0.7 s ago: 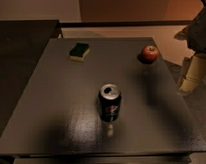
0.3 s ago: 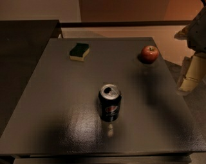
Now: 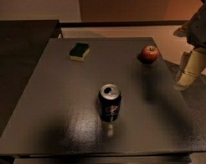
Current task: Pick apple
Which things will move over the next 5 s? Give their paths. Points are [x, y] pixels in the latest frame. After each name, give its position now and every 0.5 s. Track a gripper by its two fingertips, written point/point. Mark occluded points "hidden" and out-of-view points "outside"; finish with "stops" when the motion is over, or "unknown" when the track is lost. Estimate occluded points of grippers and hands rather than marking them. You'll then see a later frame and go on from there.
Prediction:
robot gripper: [178, 88]/[174, 34] [171, 78]/[171, 30] [165, 70]/[169, 27] [163, 67]/[171, 27] [162, 65]/[171, 29] [159, 65]/[168, 33] [156, 65]/[164, 35] [152, 65]/[161, 37] [150, 63]/[156, 42] [148, 61]/[152, 46] [148, 60]/[153, 45]

